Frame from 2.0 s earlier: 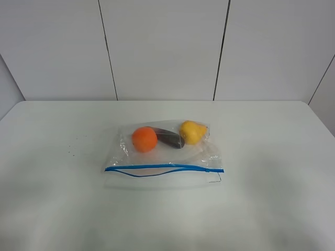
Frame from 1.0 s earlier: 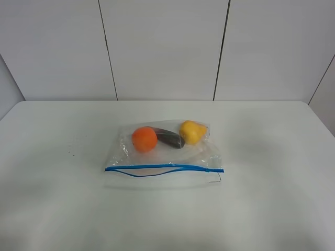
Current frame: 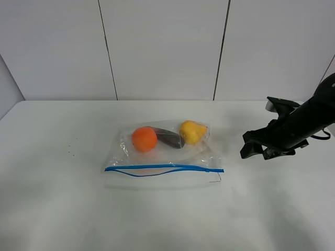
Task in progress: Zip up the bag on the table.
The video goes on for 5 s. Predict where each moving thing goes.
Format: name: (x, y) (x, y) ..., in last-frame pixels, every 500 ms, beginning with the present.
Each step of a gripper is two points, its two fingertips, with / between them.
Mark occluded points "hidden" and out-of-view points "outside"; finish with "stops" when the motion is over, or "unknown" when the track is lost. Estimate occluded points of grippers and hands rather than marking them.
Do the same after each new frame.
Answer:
clear zip bag with blue zipper: (164, 149) (164, 149) (164, 149) (164, 149) (165, 149) (164, 147) (163, 140) (165, 131) (161, 133) (159, 134) (159, 134)
orange fruit: (144, 139) (144, 139) (144, 139) (144, 139) (144, 139) (143, 139) (142, 135) (142, 127) (139, 127) stops
yellow pear: (193, 132) (193, 132) (193, 132) (193, 132) (193, 132) (192, 132) (194, 133) (199, 134) (197, 139) (195, 142) (195, 142)
right gripper: (242, 158)/(265, 159) (224, 160)/(238, 165) (213, 157)/(223, 165) (208, 162)/(215, 168) (209, 163)/(212, 166) (208, 160)/(209, 163) (205, 150)/(206, 154) (208, 129)/(209, 133) (198, 126)/(199, 129) (194, 125)/(194, 129) (194, 125)/(194, 129)

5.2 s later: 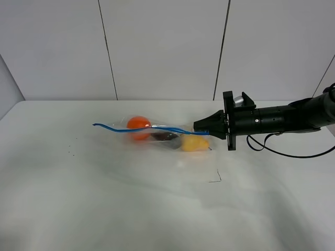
left gripper: outside outside (31, 116)/(10, 83) (108, 120)/(93, 89) (179, 135)/(167, 109) (198, 142)/(188, 120) (198, 138)/(193, 127) (197, 135)/(194, 129) (196, 133)/(194, 131) (195, 133)/(194, 131) (190, 132)/(189, 130)

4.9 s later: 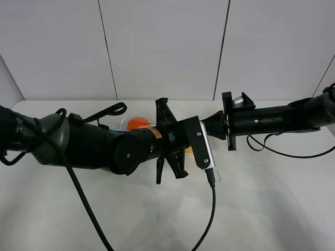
orange fruit: (139, 129) hidden hidden (135, 128) (132, 127) (131, 128) (133, 128) (136, 129) stops
yellow pear: (195, 142) (193, 141) (191, 141) (190, 142) (188, 141) (187, 142) (189, 142) (193, 141) stops
left gripper: (194, 134)/(193, 132) (175, 126)/(174, 124) (149, 124)/(148, 122) (122, 124)/(121, 122) (108, 122)/(107, 120) (104, 123)/(103, 121) (97, 125)/(94, 120) (84, 132)/(79, 121) (72, 131)/(75, 123) (56, 126)/(73, 123) (43, 130)/(68, 128)

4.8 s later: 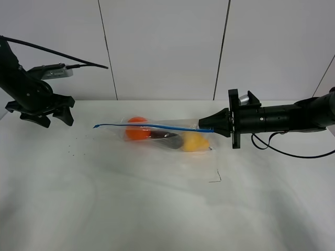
clear zip bag with blue zipper: (160, 134) (160, 134) (160, 134) (160, 134) (160, 134) (160, 134) (160, 134) (160, 134) (160, 134) (158, 142) (156, 159)
orange fruit: (138, 129) (138, 129) (138, 129) (138, 129) (138, 129) (138, 129) (138, 129) (138, 129) (138, 129) (137, 132) (134, 140)
dark purple eggplant: (165, 139) (165, 139) (165, 139) (165, 139) (165, 139) (165, 139) (165, 139) (165, 139) (165, 139) (164, 141) (162, 148)
yellow pear: (195, 141) (195, 141) (195, 141) (195, 141) (195, 141) (195, 141) (195, 141) (195, 141) (195, 141) (195, 144) (193, 149)
left gripper: (48, 128)/(71, 125) (38, 134)/(65, 131) (27, 146)/(59, 143) (1, 163)/(31, 160) (0, 225)/(8, 221) (0, 239)/(1, 234) outside outside outside outside outside
right gripper: (198, 122)/(199, 127) (198, 122)/(199, 127) (198, 122)/(199, 127) (198, 122)/(199, 127) (198, 123)/(199, 127) (198, 123)/(199, 127) (198, 123)/(199, 127) (198, 123)/(199, 127) (199, 123)/(199, 128) (198, 128)/(205, 143) (213, 140)/(233, 154)

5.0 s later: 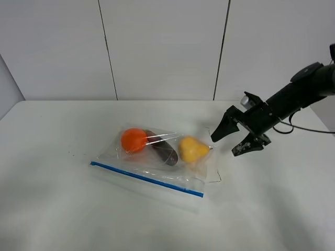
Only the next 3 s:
right gripper: (213, 140)/(233, 154) (253, 138)/(282, 138) (265, 141)/(298, 140) (305, 206)/(334, 206) (334, 222)/(334, 222) outside outside

